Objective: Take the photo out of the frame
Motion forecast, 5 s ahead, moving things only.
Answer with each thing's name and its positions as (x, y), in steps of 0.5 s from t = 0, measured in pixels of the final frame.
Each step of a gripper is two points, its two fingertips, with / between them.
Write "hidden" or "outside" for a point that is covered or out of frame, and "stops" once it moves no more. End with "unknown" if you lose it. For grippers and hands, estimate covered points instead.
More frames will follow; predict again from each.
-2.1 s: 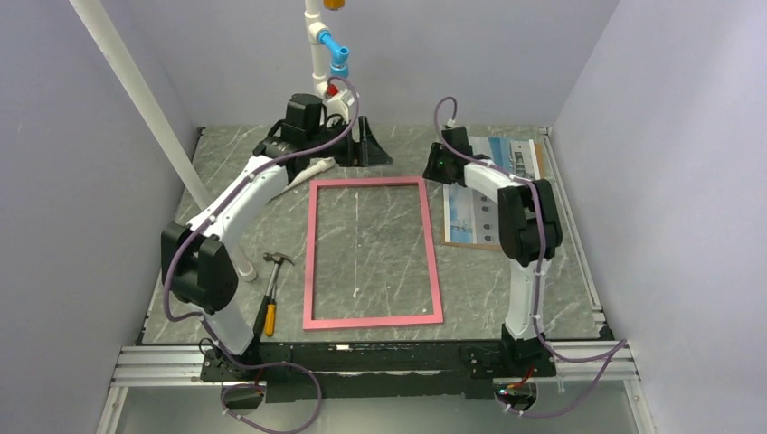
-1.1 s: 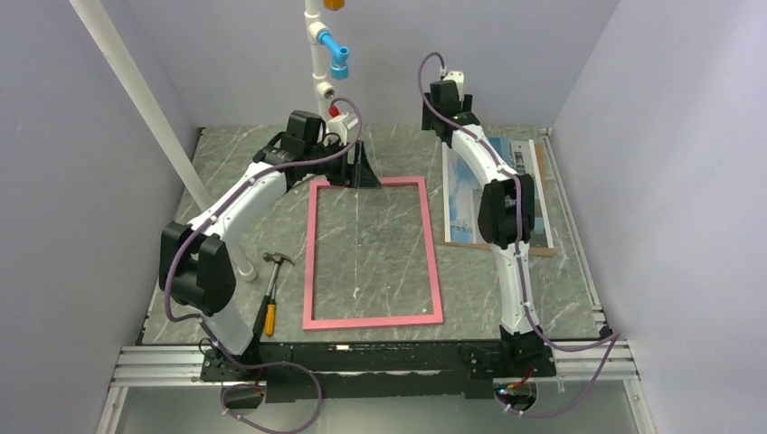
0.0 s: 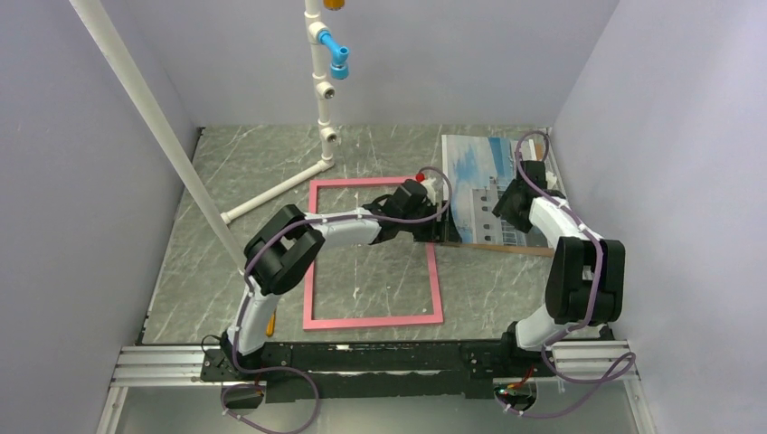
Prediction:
photo of building and sky: (493, 191) (493, 191) (493, 191) (493, 191) (493, 191) (493, 191) (494, 191) (494, 191) (495, 191) (494, 190) (474, 183)
robot's left gripper: (441, 239)/(460, 240) (447, 233)/(466, 233) (444, 233)/(464, 233) (449, 234)/(469, 232) (458, 234)/(476, 230) (458, 227)/(476, 223) (459, 217)/(474, 213) (455, 221)/(457, 220) (461, 218)/(463, 217) (455, 219)/(455, 219) (450, 195)/(450, 195)
robot's right gripper: (500, 215)/(516, 225) (517, 211)/(530, 221) (513, 220)/(527, 230) (513, 219)/(526, 228) (512, 217)/(524, 227) (511, 216)/(523, 226) (511, 216)/(523, 226) (511, 216)/(523, 226) (510, 216)/(522, 225) (506, 209)/(519, 218) (500, 203)/(516, 213)

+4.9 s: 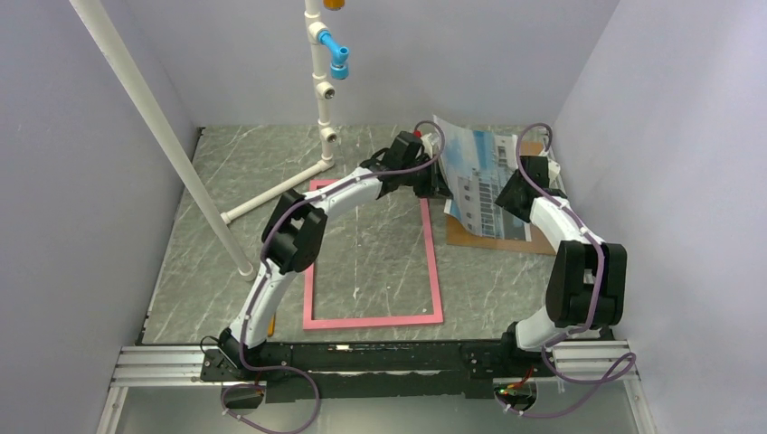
photo of building and sky: (482, 183) (449, 181) (426, 195) (415, 206) (409, 211) (399, 218) (395, 219) (438, 207) (472, 205) (494, 207) (496, 204)
robot's left gripper: (453, 197)/(453, 197) (428, 181)/(428, 181) (392, 215)/(392, 215) (381, 235)/(381, 235) (377, 243)/(377, 243) (370, 253)/(370, 253) (372, 262)/(373, 262) (359, 262)/(374, 259) (361, 259)/(376, 258) stops
robot's right gripper: (503, 203)/(518, 212) (456, 200)/(486, 206) (432, 231)/(456, 247) (442, 250)/(452, 272) (444, 254)/(449, 275) (444, 248)/(446, 260) (441, 249)/(441, 249) (483, 209)/(483, 209) (535, 221)/(535, 221) (551, 219)/(551, 219) (555, 219)/(555, 220)

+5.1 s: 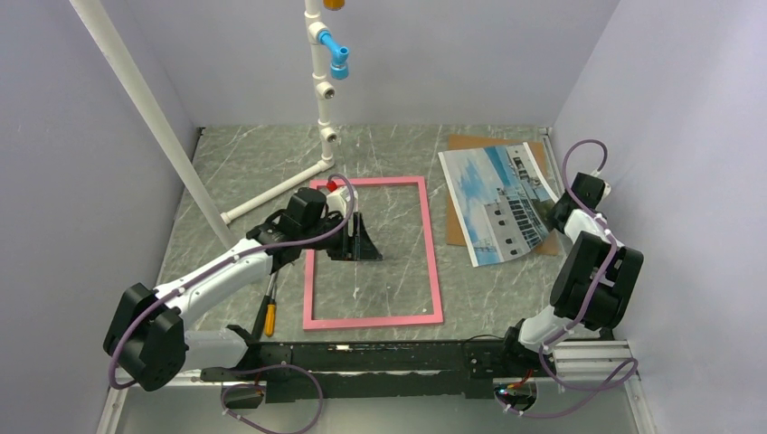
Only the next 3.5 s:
robot's left gripper: (367, 257)/(381, 257) (364, 259)/(378, 259) (367, 258)/(381, 259) (362, 260)/(376, 261) (362, 262)/(376, 262) (356, 261)/(372, 261) (313, 234)/(331, 243) (187, 235)/(216, 253)
robot's right gripper: (553, 220)/(555, 222) (556, 210)/(583, 231) (519, 198)/(549, 212) (442, 168)/(472, 167) (443, 156)/(470, 151) (449, 132)/(476, 125) (474, 132)/(515, 137) (519, 178)/(561, 179)

